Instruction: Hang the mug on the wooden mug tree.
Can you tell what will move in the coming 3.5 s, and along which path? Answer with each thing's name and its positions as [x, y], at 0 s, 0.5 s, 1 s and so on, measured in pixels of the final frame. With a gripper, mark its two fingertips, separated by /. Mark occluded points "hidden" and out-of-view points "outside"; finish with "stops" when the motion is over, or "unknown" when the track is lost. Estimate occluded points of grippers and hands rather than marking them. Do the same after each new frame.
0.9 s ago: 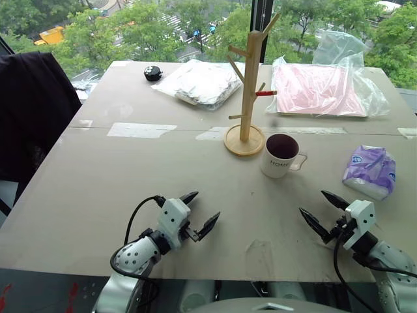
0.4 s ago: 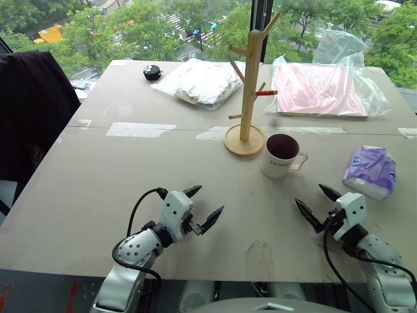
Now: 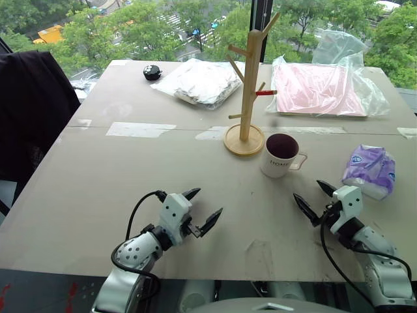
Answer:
white mug with dark interior: [281, 156] [281, 156] [285, 167] [291, 141] [280, 121] [266, 114] [261, 115] [257, 114]
left gripper: [201, 188]/[223, 208] [224, 166]/[246, 192] [226, 170]/[247, 196] [224, 142]/[251, 167] [220, 128]/[251, 149] [214, 135]/[245, 153] [206, 158]/[234, 175] [196, 182]/[220, 195]
right gripper: [293, 193]/[317, 180] [293, 166]/[317, 158] [296, 171]/[300, 166] [300, 130]/[302, 124] [287, 101]/[289, 96] [273, 107]/[277, 100] [274, 147]/[283, 131] [273, 179]/[288, 158]

